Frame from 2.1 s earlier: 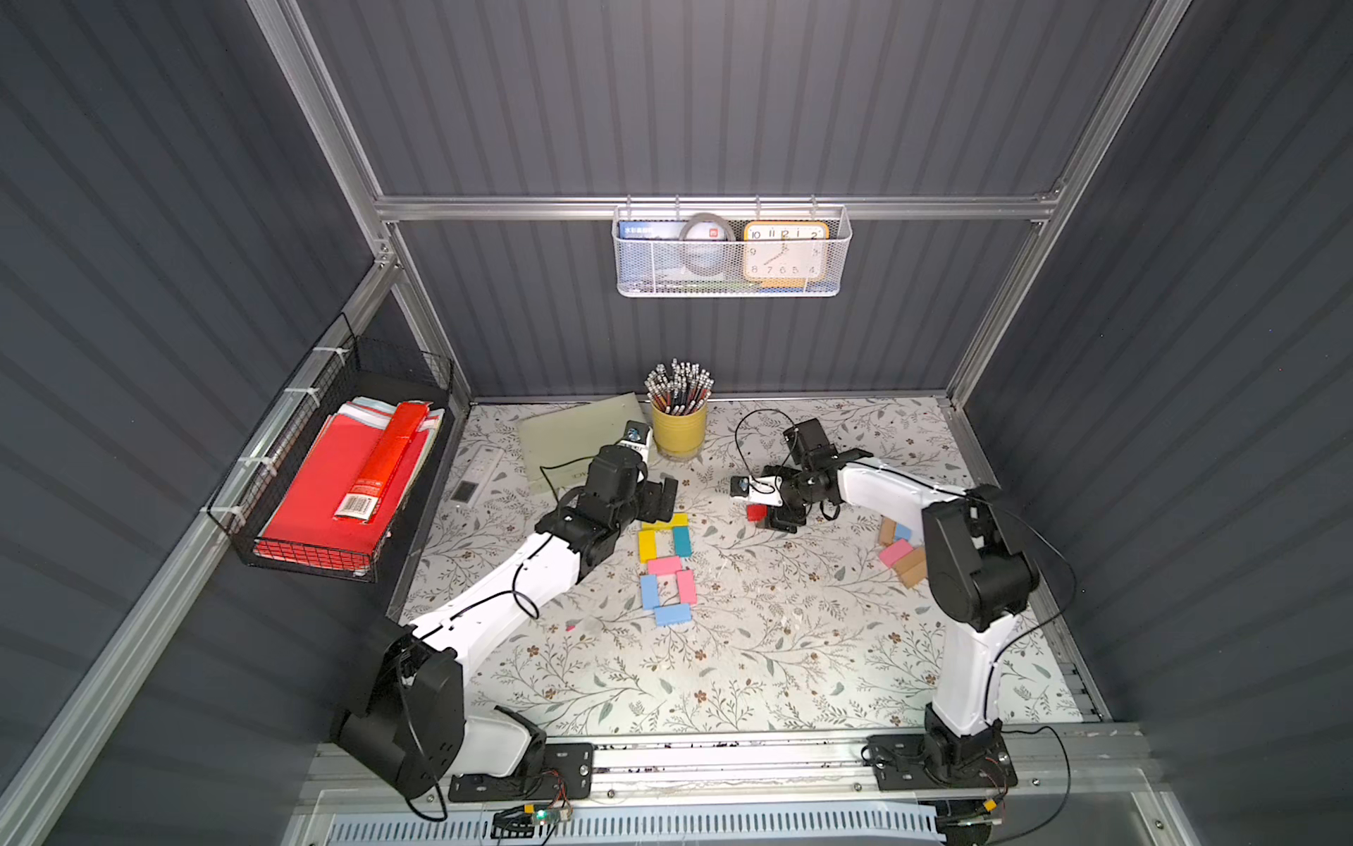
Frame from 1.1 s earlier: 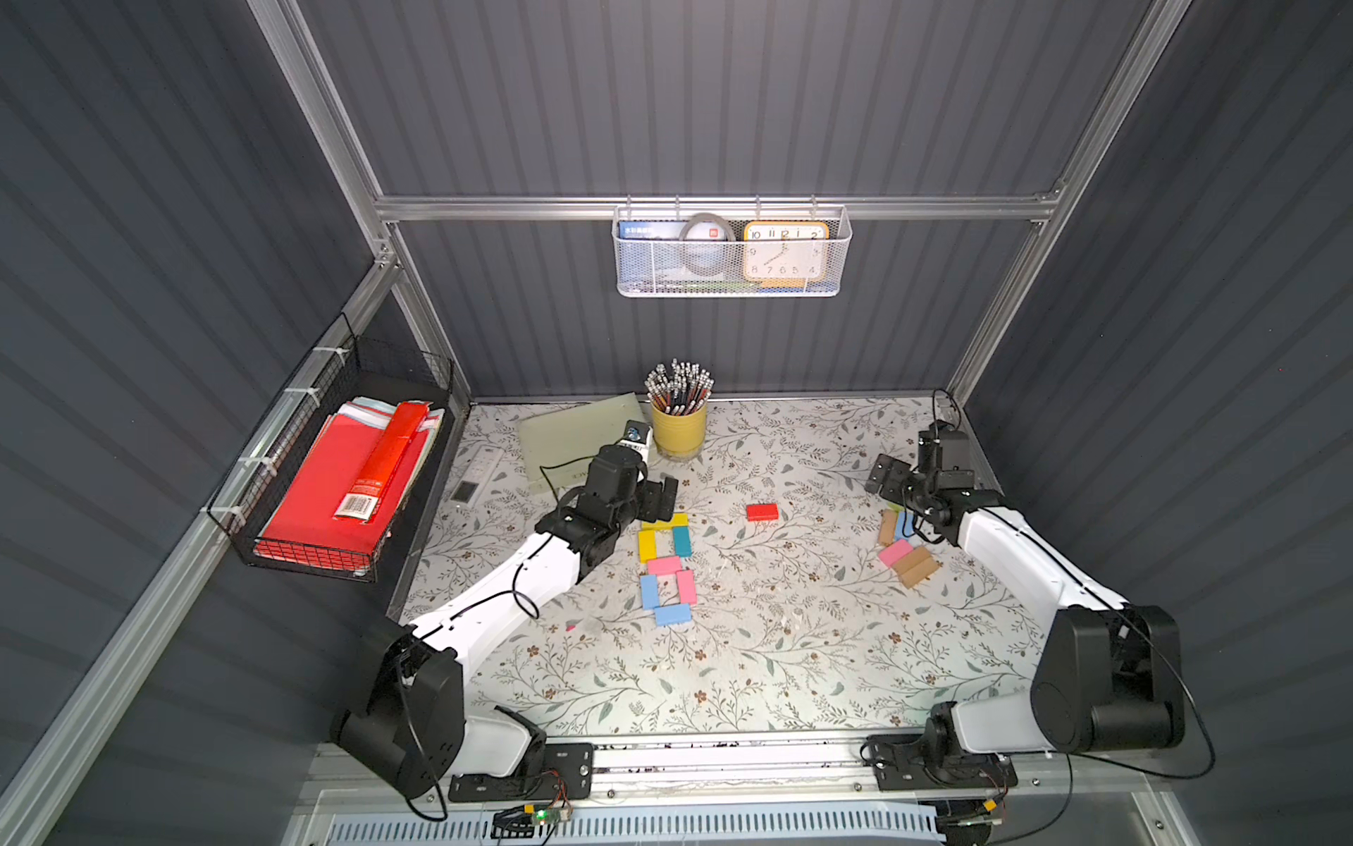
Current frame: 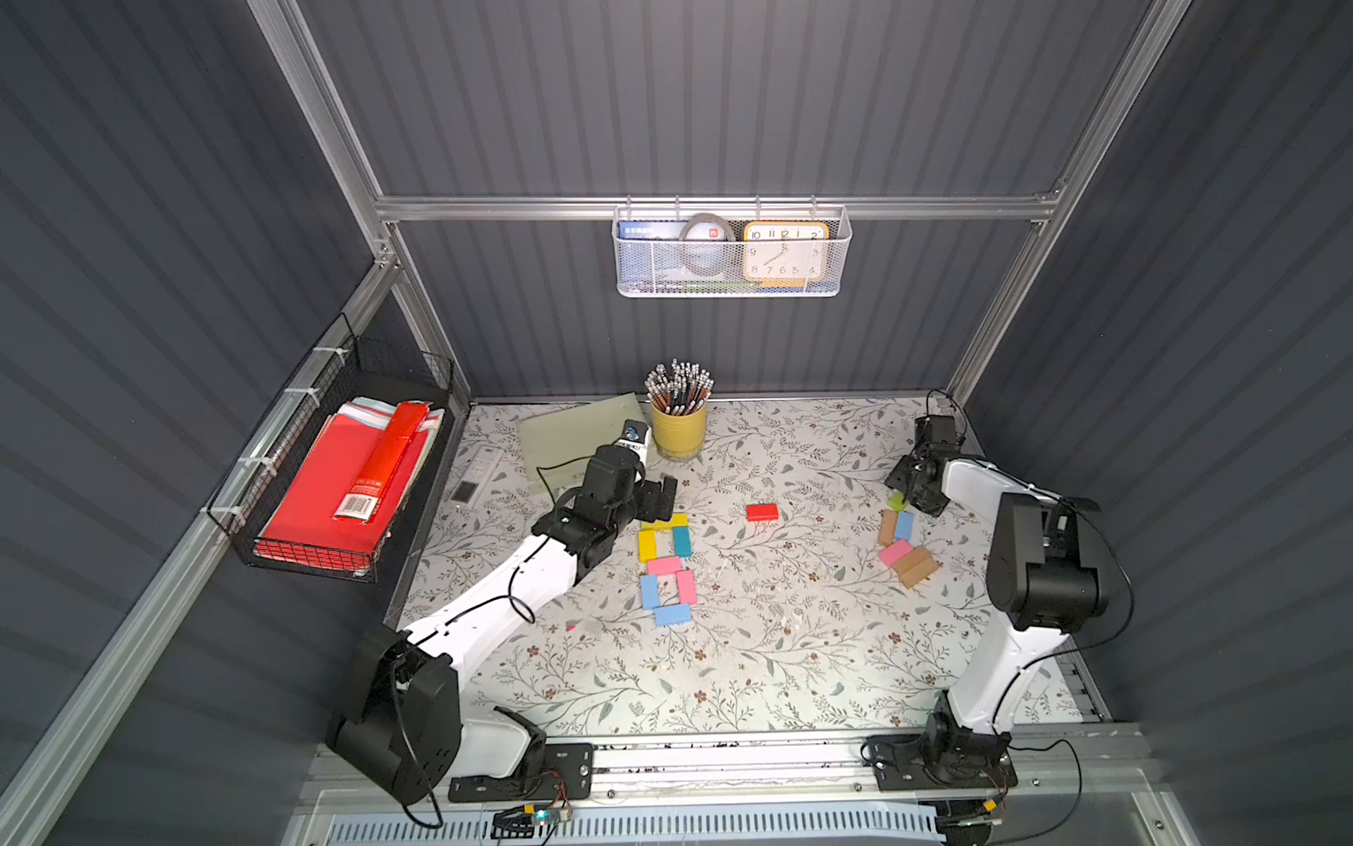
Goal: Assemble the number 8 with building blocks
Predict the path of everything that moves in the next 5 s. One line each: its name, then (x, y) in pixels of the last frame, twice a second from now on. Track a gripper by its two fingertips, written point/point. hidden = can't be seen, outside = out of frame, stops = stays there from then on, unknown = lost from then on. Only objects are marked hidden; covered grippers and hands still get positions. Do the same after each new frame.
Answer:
green block: (896, 501) (896, 501) (896, 501) (892, 497) (865, 480) hidden (746, 539) stops
robot's right gripper: (897, 481)/(925, 499) (893, 482)/(916, 496) (896, 489)/(909, 497) (890, 483)/(902, 491) (860, 463)/(872, 470) (773, 490)/(787, 492) (735, 525)/(749, 525) stops

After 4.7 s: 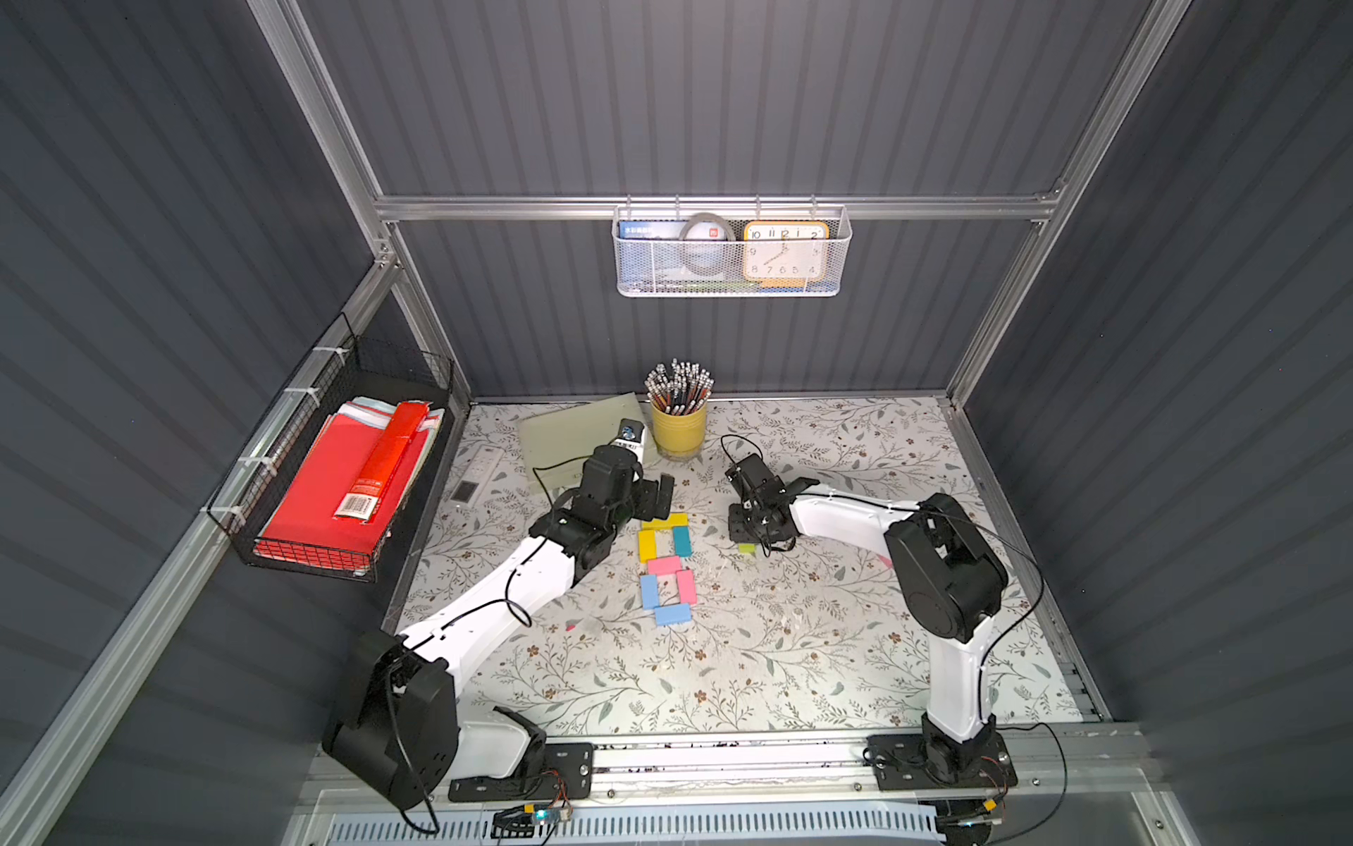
robot's right gripper: (736, 530)/(750, 530) (735, 530)/(753, 530) (728, 528)/(756, 529) (747, 502)/(781, 506) (845, 518)/(880, 531) (866, 522)/(899, 535) (869, 520)/(895, 529) (870, 521)/(894, 530) (868, 520)/(891, 529) stops

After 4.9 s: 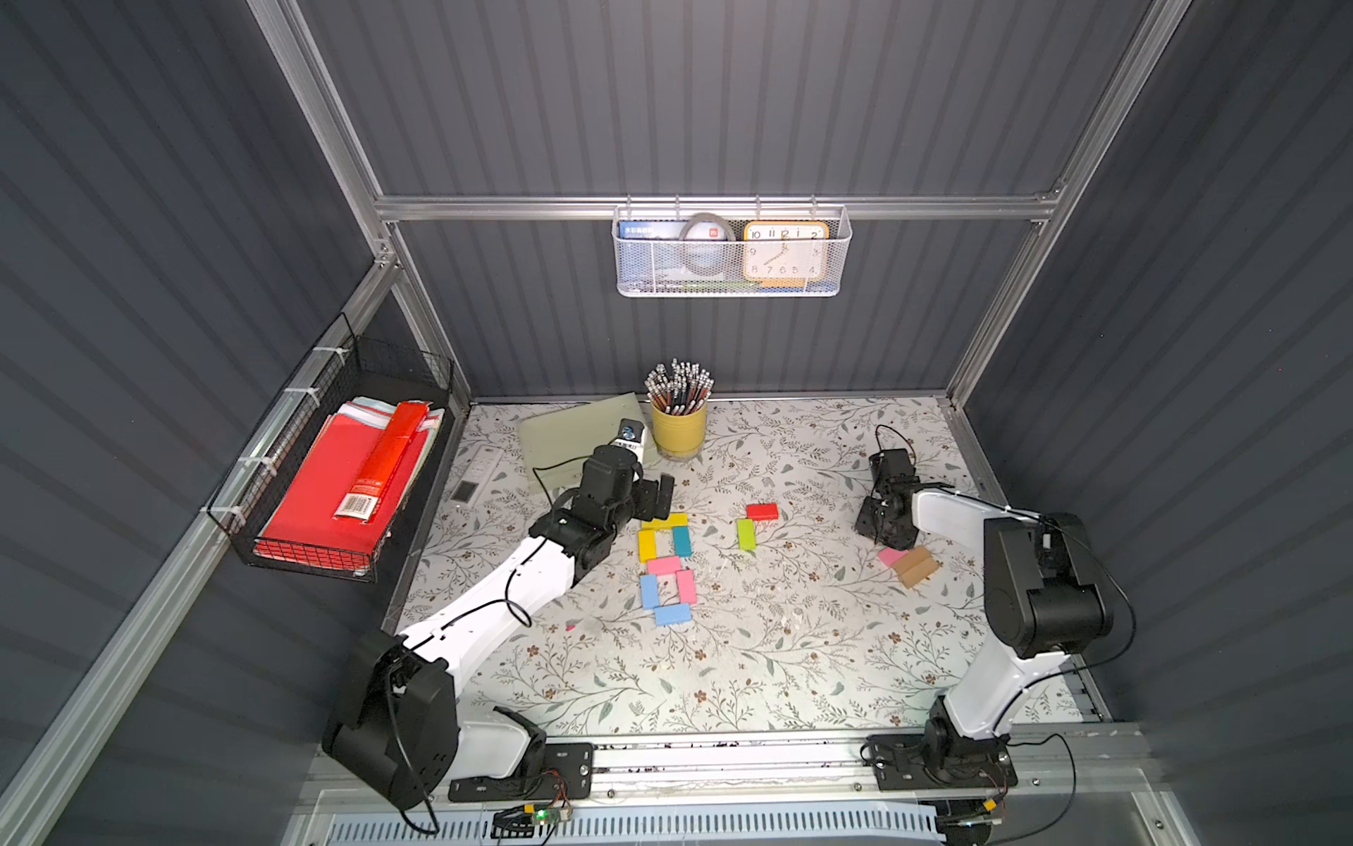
robot's right gripper: (869, 528)/(886, 535) (870, 527)/(883, 532) (817, 511)/(830, 512) (784, 538)/(797, 537) (777, 547)/(790, 546) (777, 545)/(789, 543) (776, 543)/(789, 541) (775, 541)/(792, 539) (784, 511)/(814, 512) (854, 519)/(887, 529) (884, 516)/(917, 530)

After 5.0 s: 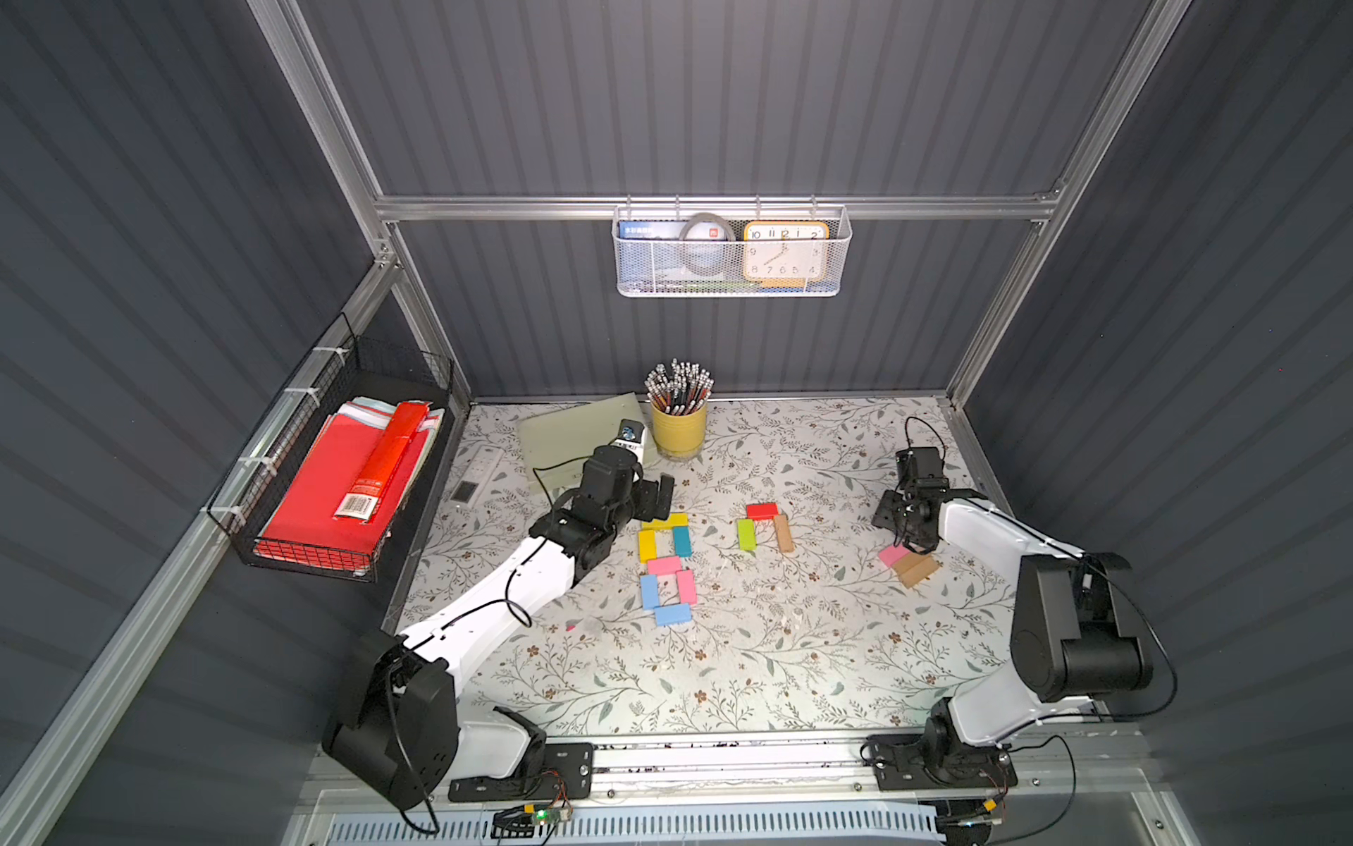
light blue block: hidden hidden hidden hidden hidden hidden (803, 501) (780, 520) (769, 558) (768, 563) hidden
robot's right gripper: (884, 516)/(917, 530) (886, 524)/(917, 538) (889, 520)/(917, 532) (890, 523)/(914, 533) (896, 523)/(911, 529) (886, 498)/(900, 504) (803, 504)/(818, 501) (776, 528)/(786, 516) (771, 566)/(774, 550) (765, 580)/(766, 564) (766, 578)/(766, 553)

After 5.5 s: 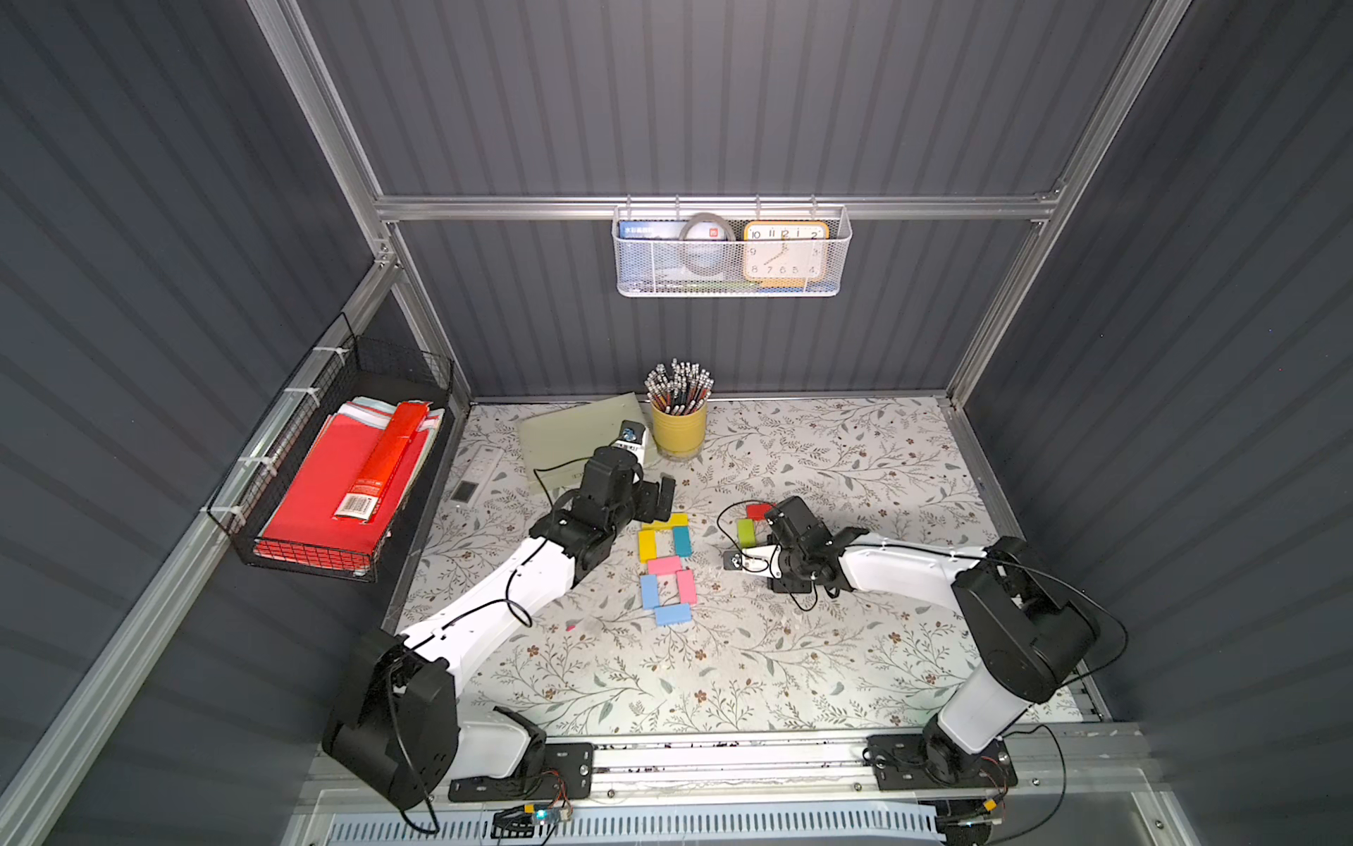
robot's right gripper: (771, 576)/(770, 551) (772, 569)/(771, 545) (772, 564)/(771, 540) (773, 565)/(773, 540) (756, 529)/(779, 494) (762, 492)/(804, 476) stops

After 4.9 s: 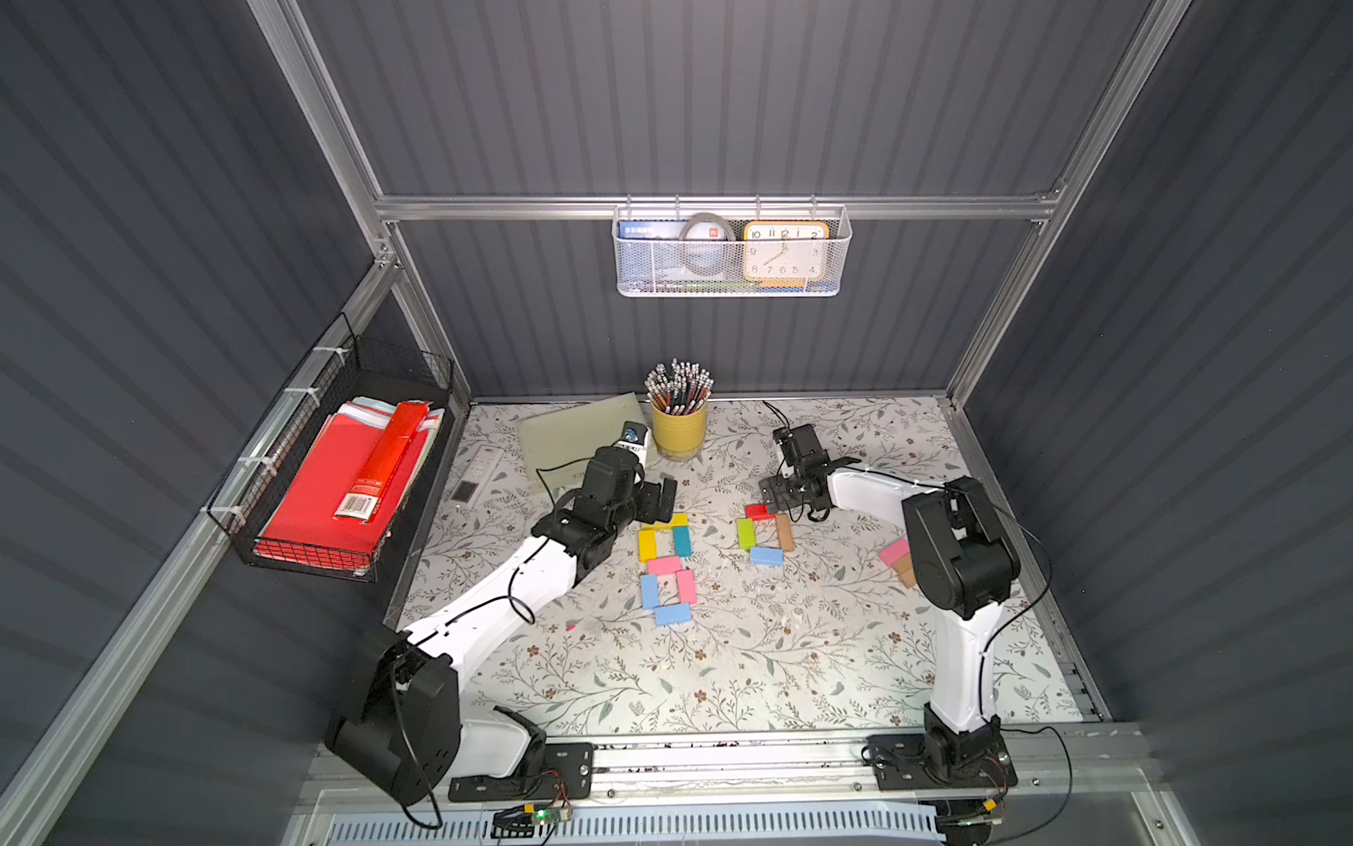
robot's right gripper: (767, 495)/(808, 482) (774, 470)/(819, 465) (859, 502)/(902, 518) (882, 532)/(915, 555) (877, 533)/(906, 556) (875, 528)/(899, 548) (873, 518)/(896, 537) (872, 523)/(895, 543) (875, 533)/(899, 554) (875, 537)/(900, 558) (856, 530)/(880, 549)

